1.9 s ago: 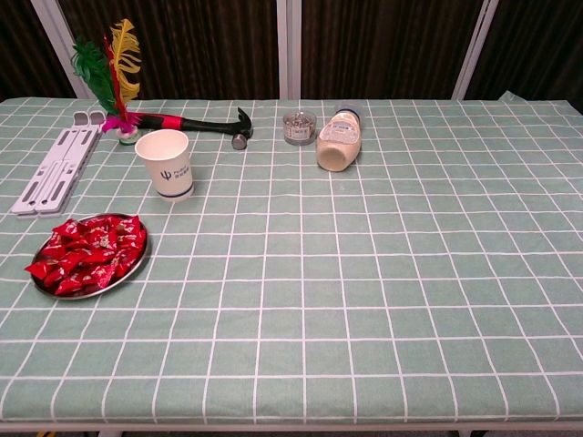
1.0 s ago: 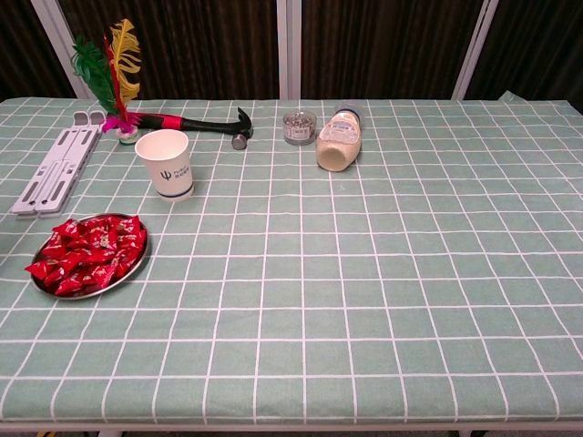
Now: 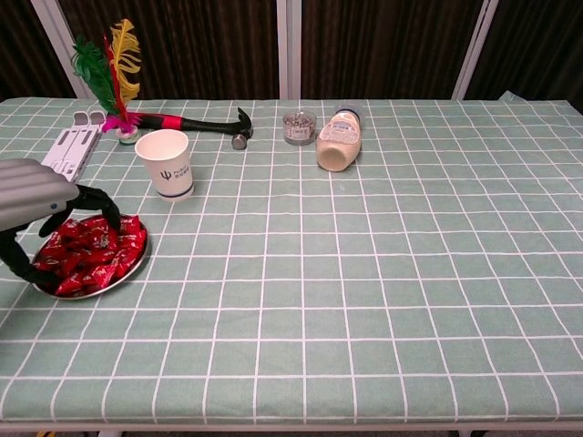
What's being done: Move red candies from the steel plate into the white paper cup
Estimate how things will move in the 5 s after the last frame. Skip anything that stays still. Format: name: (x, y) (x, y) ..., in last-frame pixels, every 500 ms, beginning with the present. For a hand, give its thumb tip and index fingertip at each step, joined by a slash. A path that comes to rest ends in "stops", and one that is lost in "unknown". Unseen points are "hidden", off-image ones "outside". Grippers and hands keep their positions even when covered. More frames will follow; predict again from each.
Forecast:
red wrapped candy: (98, 238) (83, 240) (75, 240) (84, 229) (116, 150) (147, 112) (162, 117) hidden hidden hidden hidden
red wrapped candy: (71, 229) (70, 228) (64, 225) (58, 223) stops
red wrapped candy: (53, 247) (45, 244) (44, 243) (36, 245) stops
red wrapped candy: (77, 245) (68, 243) (61, 242) (65, 240) stops
left robot hand: (58, 280)/(118, 230) (61, 276)/(104, 243) (69, 264)/(94, 246) (80, 247)/(100, 231) (120, 164)/(133, 150) (154, 123)/(162, 112) (169, 129)/(181, 123) (161, 121)/(181, 113) (88, 177)/(108, 161) (36, 237)/(57, 211) (41, 235)/(70, 207)

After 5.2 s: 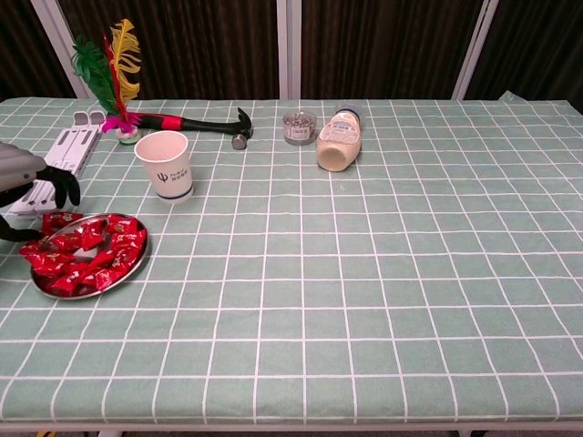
red wrapped candy: (61, 219) (61, 219) (52, 222) (50, 202) (91, 128) (134, 118) hidden hidden hidden hidden hidden
red wrapped candy: (34, 247) (31, 249) (21, 256) (21, 256) (21, 256) (21, 256) (21, 256) (21, 256) (22, 255) (22, 255) (19, 242)
left robot hand: (43, 235)/(76, 205) (52, 233)/(76, 211) (50, 236)/(67, 217) (57, 209)/(61, 197) (97, 136)/(99, 122) (144, 131)/(158, 109) (102, 164)/(132, 133) (25, 226)/(56, 194) (19, 261)/(51, 229) (16, 267)/(41, 241) (16, 255)/(30, 233)

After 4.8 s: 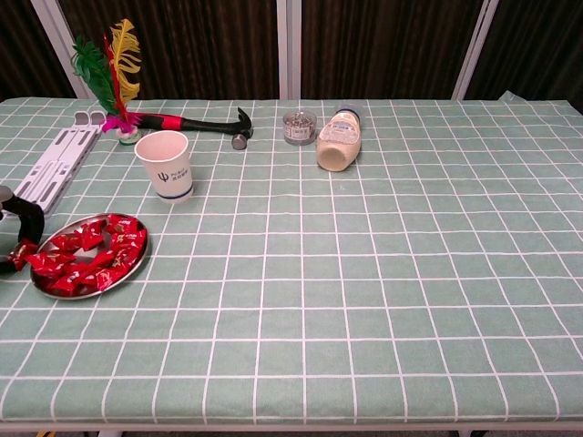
red wrapped candy: (22, 254) (16, 225) (79, 131) (149, 123) hidden hidden hidden hidden hidden hidden hidden
red wrapped candy: (67, 241) (67, 241) (67, 241) (67, 241) (67, 241) (67, 241) (67, 241) (68, 240) (67, 241) (58, 237) (69, 205)
red wrapped candy: (92, 234) (92, 234) (92, 234) (92, 234) (92, 234) (92, 234) (92, 234) (95, 234) (94, 237) (83, 243) (90, 240)
left robot hand: (16, 266)/(33, 245) (15, 238)/(25, 216) (79, 143)/(87, 121) (149, 134)/(158, 113) (155, 135)/(180, 106) (54, 178)/(89, 131) (61, 246)/(89, 212) (70, 250)/(92, 222) (71, 256)/(90, 230) (73, 250)/(77, 237) (88, 216)/(90, 207)

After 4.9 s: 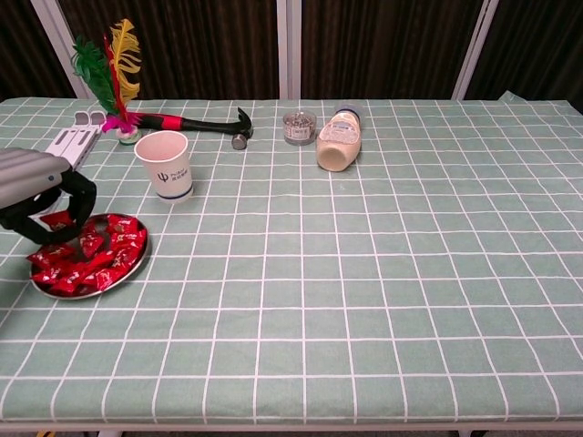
red wrapped candy: (58, 220) (110, 145) (149, 121) (163, 153) stops
red wrapped candy: (90, 240) (90, 240) (89, 239) (89, 239) (89, 239) (89, 239) (90, 240) (92, 240) (93, 200) (129, 129) (157, 147)
left robot hand: (78, 230)/(80, 221) (129, 160)/(131, 151) (164, 125)/(165, 116) (143, 117)/(155, 96) (78, 209)/(110, 170) (78, 244)/(110, 212) (85, 253)/(109, 225) (91, 257)/(105, 232) (93, 209)/(101, 190) (129, 137)/(135, 120) (154, 137)/(173, 122)

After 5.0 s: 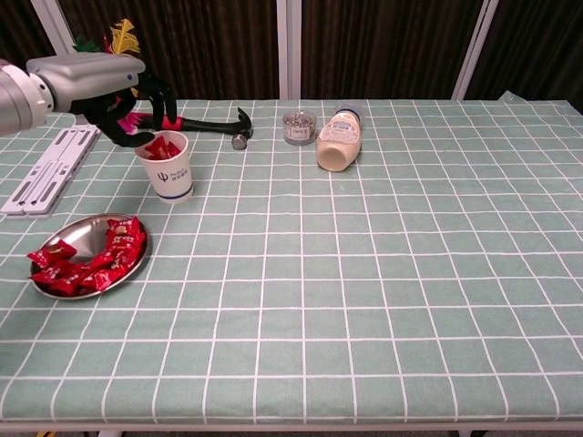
red wrapped candy: (52, 254) (52, 254) (52, 254) (52, 254) (53, 253) (48, 251) (65, 195) (155, 106) (165, 127) hidden hidden
left robot hand: (154, 137)/(173, 122) (99, 136)/(124, 105) (50, 235)/(76, 200) (42, 264)/(69, 230) (46, 268)/(72, 240) (54, 261)/(66, 249) (77, 205)/(80, 193) (164, 118)/(169, 105) (173, 137)/(182, 127) (156, 139)/(189, 109) (54, 158)/(86, 115)

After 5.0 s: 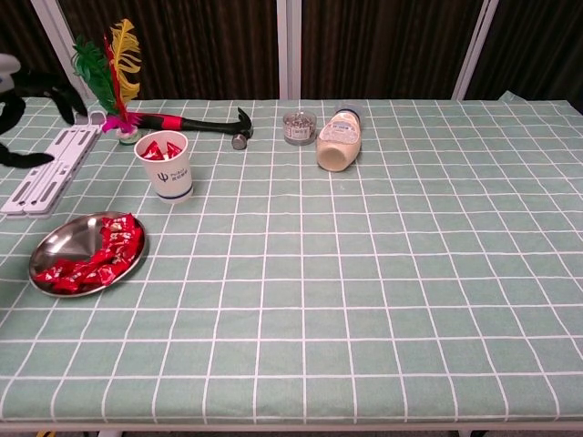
red wrapped candy: (118, 223) (118, 223) (118, 225) (116, 229) (113, 234) (106, 236) (97, 235) (104, 170) (140, 143) (170, 137) (177, 140)
left robot hand: (54, 158)/(86, 115) (88, 212)/(117, 179) (99, 242)/(128, 214) (100, 248)/(129, 222) (105, 251)/(131, 226) (102, 251)/(123, 231) (100, 244)/(108, 229) (110, 179)/(112, 164) (145, 150)/(150, 139) (162, 138)/(176, 127) (150, 133)/(174, 117)

